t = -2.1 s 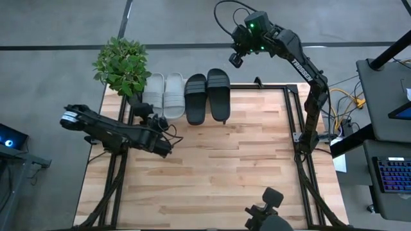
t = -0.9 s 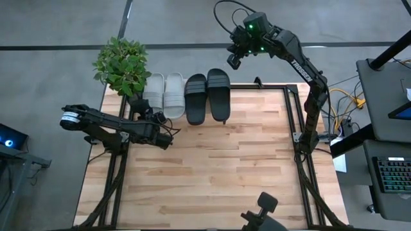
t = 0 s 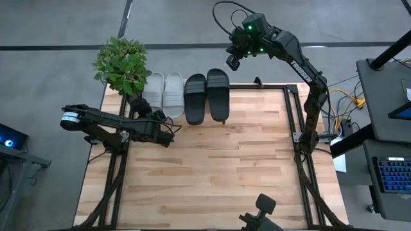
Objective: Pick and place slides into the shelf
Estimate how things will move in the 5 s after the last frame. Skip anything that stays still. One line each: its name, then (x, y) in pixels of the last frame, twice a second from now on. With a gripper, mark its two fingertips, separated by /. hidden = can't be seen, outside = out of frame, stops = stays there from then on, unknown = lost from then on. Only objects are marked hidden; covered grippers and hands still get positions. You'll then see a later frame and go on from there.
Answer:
robot's left gripper: (149, 105)/(149, 105) (149, 105)/(149, 105) (148, 106)/(148, 106) (148, 108)/(148, 108) (145, 107)/(147, 111) (169, 109)/(172, 118) (179, 117)/(181, 126) (171, 115)/(174, 124) (171, 116)/(172, 121) (170, 119)/(171, 122) (163, 118)/(164, 121)
robot's right gripper: (227, 51)/(227, 51) (226, 52)/(226, 52) (227, 53)/(227, 53) (226, 54)/(226, 54) (226, 54)/(226, 54) (225, 55)/(225, 55) (228, 59)/(228, 59) stops

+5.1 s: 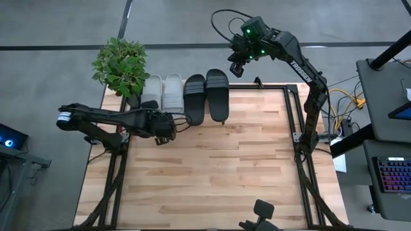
robot's left gripper: (162, 118)/(163, 121) (175, 108)/(176, 111) (186, 93)/(189, 102) (190, 88)/(192, 97) (192, 87)/(193, 96) (190, 87)/(191, 91) (190, 87)/(190, 88) (185, 88)/(185, 88) (185, 85)/(186, 88) (185, 83)/(187, 92) (182, 78)/(188, 89)
robot's right gripper: (228, 60)/(228, 60) (229, 60)/(229, 60) (229, 60)/(229, 60) (229, 61)/(229, 61) (229, 61)/(229, 61) (229, 61)/(229, 61) (229, 61)/(229, 61) (229, 61)/(229, 61) (230, 62)/(230, 62) (230, 62)/(230, 62) (223, 72)/(223, 72)

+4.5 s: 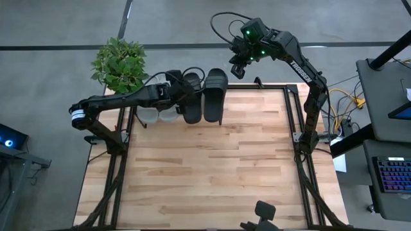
black slide sandal: (215, 95) (215, 95) (215, 95) (215, 95) (215, 94) (215, 94) (214, 94) (214, 94) (209, 88) (205, 85) (203, 85)
robot's left gripper: (185, 83)/(187, 92) (182, 78)/(188, 89) (168, 68)/(176, 79) (164, 67)/(172, 78) stops
robot's right gripper: (230, 62)/(230, 62) (223, 72)/(223, 72) (220, 86)/(220, 78) (215, 92)/(214, 84) (215, 87)/(215, 80) (214, 86)/(214, 83) (208, 85)/(208, 85) (209, 83)/(209, 83) (212, 81)/(212, 81) (206, 71)/(206, 71) (207, 74)/(208, 74)

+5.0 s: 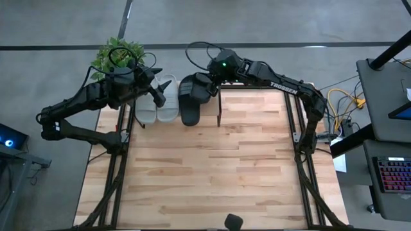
black slide sandal: (203, 85) (205, 86) (207, 89) (208, 91) (209, 94) (209, 95) (209, 95) (209, 95) (209, 95) (209, 95) (210, 92)
robot's right gripper: (207, 74)/(208, 74) (210, 78)/(210, 77) (210, 78)/(210, 77) (211, 81)/(211, 81) (215, 83)/(215, 83) (215, 86)/(217, 80) (222, 89)/(224, 81) (226, 118)/(226, 110) (220, 122)/(221, 114) (216, 118)/(218, 111) (217, 108)/(218, 107)

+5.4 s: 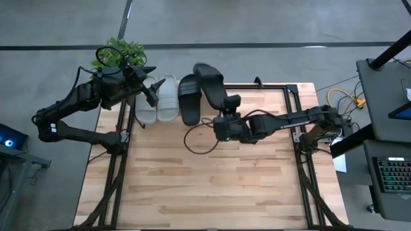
black slide sandal: (211, 87) (210, 91) (209, 95) (209, 99) stops
robot's right gripper: (222, 104)/(222, 102) (223, 112)/(223, 110) (216, 117)/(215, 115) (209, 124)/(209, 122) (204, 133)/(205, 124) (208, 110)/(212, 101) (223, 98)/(223, 97) (227, 95)/(227, 95) (225, 90)/(225, 90) (219, 90)/(219, 90) (219, 84)/(219, 83)

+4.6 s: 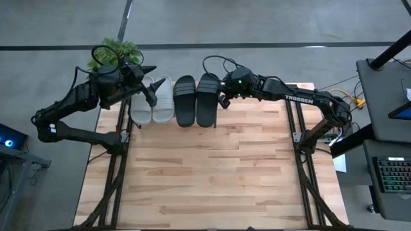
robot's left gripper: (157, 67)/(165, 78) (164, 75)/(169, 87) (160, 101)/(160, 101) (148, 109)/(148, 109) (150, 123)/(150, 123) (157, 133)/(157, 133) (162, 133)/(162, 133) (161, 130)/(161, 130) (160, 127)/(160, 127) stops
robot's right gripper: (219, 90)/(219, 90) (217, 82)/(217, 82) (241, 81)/(241, 81) (237, 85)/(237, 85) (236, 86)/(236, 86) (234, 92)/(234, 92) (228, 101)/(228, 101) (219, 119)/(219, 119) (232, 130)/(232, 130) (255, 136)/(255, 136) (255, 140)/(255, 140)

